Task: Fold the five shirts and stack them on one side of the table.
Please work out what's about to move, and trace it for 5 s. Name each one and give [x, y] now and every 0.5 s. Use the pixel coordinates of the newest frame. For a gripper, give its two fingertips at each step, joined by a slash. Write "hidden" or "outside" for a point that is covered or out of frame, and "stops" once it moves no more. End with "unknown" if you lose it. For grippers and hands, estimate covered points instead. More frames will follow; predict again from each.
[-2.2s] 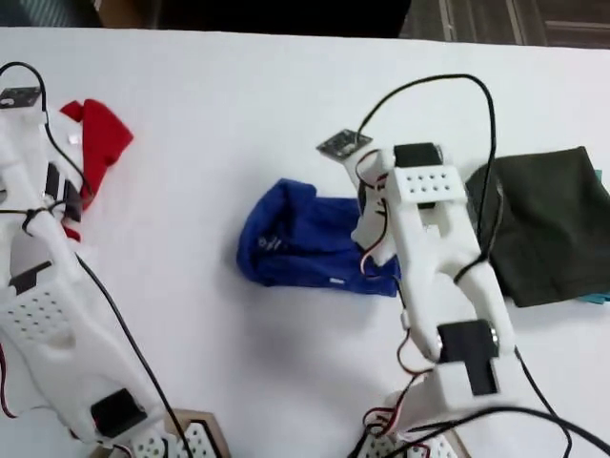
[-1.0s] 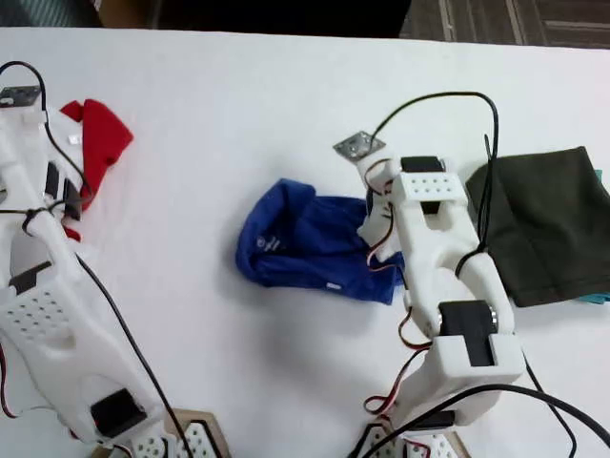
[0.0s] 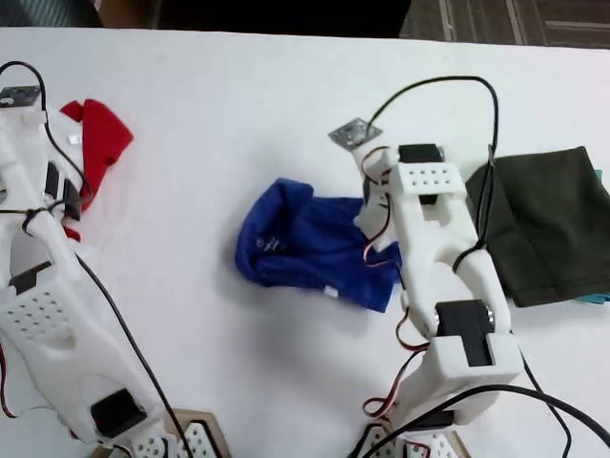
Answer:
blue shirt: [326, 241] [326, 241] [326, 241] [326, 241] [326, 241] [326, 241] [326, 241] [326, 241] [326, 240] [330, 232] [333, 229]
right gripper: [386, 220]/[400, 206] [383, 216]/[400, 199] [380, 214]/[399, 196] [372, 211]/[391, 193] [373, 226]/[392, 207] [389, 225]/[408, 207] [388, 226]/[402, 213] [387, 227]/[396, 219] [390, 218]/[397, 211] [397, 201]/[404, 194] [399, 195]/[407, 187]

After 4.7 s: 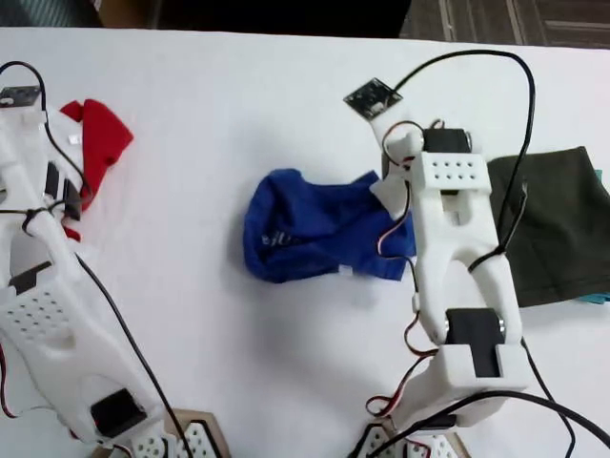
blue shirt: [333, 227] [333, 231] [333, 234] [333, 237] [333, 237] [333, 238] [332, 238] [332, 238] [332, 238] [334, 238] [338, 239]
left gripper: [59, 193]/[50, 197] [59, 193]/[50, 197] [59, 193]/[50, 197] [59, 193]/[50, 197] [59, 193]/[50, 197] [59, 193]/[50, 197] [55, 195]/[45, 199] [48, 199]/[38, 203] [41, 203]/[31, 207] stops
right gripper: [400, 193]/[407, 186] [397, 196]/[407, 188] [394, 200]/[406, 189] [392, 201]/[406, 188] [391, 197]/[407, 183] [373, 192]/[391, 176] [338, 194]/[355, 176] [300, 201]/[315, 181] [261, 207]/[274, 187] [263, 203]/[274, 186] [291, 192]/[300, 181]

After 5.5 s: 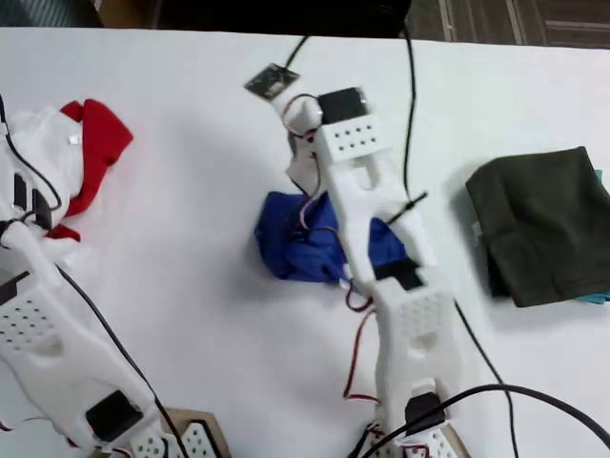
blue shirt: [342, 239] [349, 243] [349, 245] [345, 247] [341, 248] [341, 248] [341, 248] [341, 246] [341, 244] [346, 237] [352, 232]
left gripper: [36, 206]/[27, 210] [45, 199]/[35, 203] [51, 197]/[41, 200] stops
right gripper: [319, 181]/[326, 176] [371, 222]/[377, 216] [379, 249]/[386, 242] [376, 231]/[389, 219] [371, 217]/[389, 202] [361, 222]/[382, 210] [351, 226]/[376, 218] [361, 208]/[377, 202] [373, 188]/[382, 184] [388, 167]/[397, 163] [401, 162]/[411, 158]

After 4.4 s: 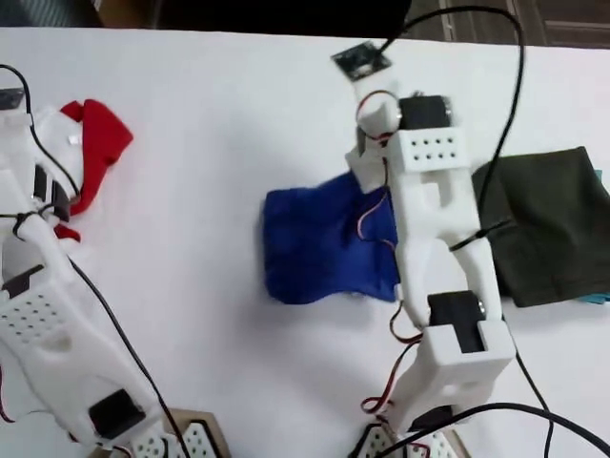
left gripper: [51, 197]/[41, 200] [51, 197]/[41, 200] [70, 191]/[61, 194] [90, 185]/[80, 187] [240, 178]/[225, 174] [261, 182]/[241, 175] [281, 185]/[258, 176] [302, 188]/[274, 177] [295, 192]/[269, 182] [287, 195]/[264, 186] [282, 201]/[261, 191]
right gripper: [386, 169]/[395, 165] [398, 160]/[407, 156] [413, 171]/[427, 164] [428, 181]/[446, 172] [433, 269]/[450, 258] [434, 272]/[451, 260] [435, 275]/[451, 263] [436, 278]/[452, 266] [435, 282]/[451, 271] [434, 287]/[450, 276] [431, 279]/[447, 268]

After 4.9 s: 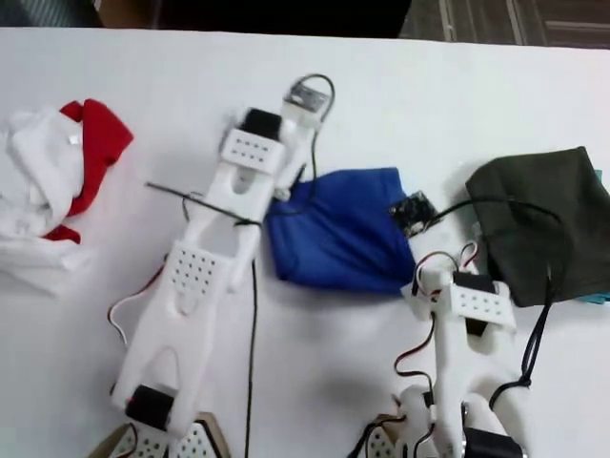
left gripper: [281, 198]/[260, 189] [285, 213]/[264, 200] [287, 231]/[267, 214] [285, 250]/[268, 235] [291, 242]/[274, 227] [286, 261]/[269, 247] [231, 222]/[211, 213] [176, 182]/[153, 178] [150, 190]/[127, 187] [123, 197]/[100, 196] [107, 201]/[84, 201]
right gripper: [433, 291]/[449, 280] [423, 233]/[441, 224] [412, 186]/[431, 179] [399, 181]/[414, 175] [402, 178]/[413, 175] [399, 176]/[410, 171] [383, 162]/[398, 152] [367, 149]/[385, 133] [355, 162]/[367, 143] [343, 175]/[349, 152] [336, 182]/[339, 157]

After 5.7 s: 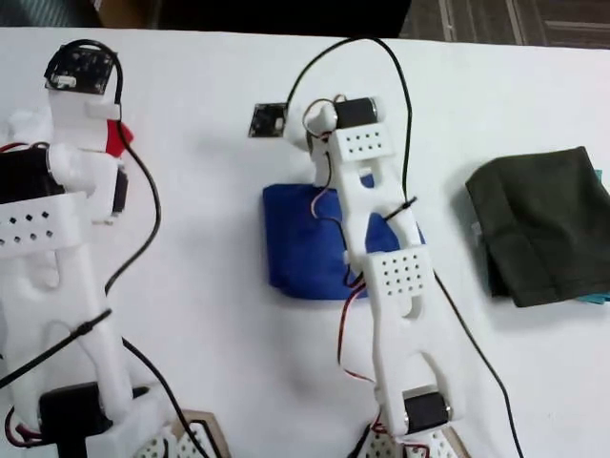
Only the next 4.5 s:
blue shirt: [341, 237] [341, 238] [341, 236] [341, 237] [343, 242] [352, 250] [386, 233] [445, 198] [468, 201] [484, 200]
right gripper: [337, 177]/[340, 152] [340, 195]/[341, 167] [338, 190]/[339, 176] [338, 189]/[339, 179] [346, 194]/[347, 184] [361, 198]/[363, 189] [410, 178]/[417, 173] [483, 158]/[493, 157] [506, 163]/[515, 163] [517, 174]/[527, 174]

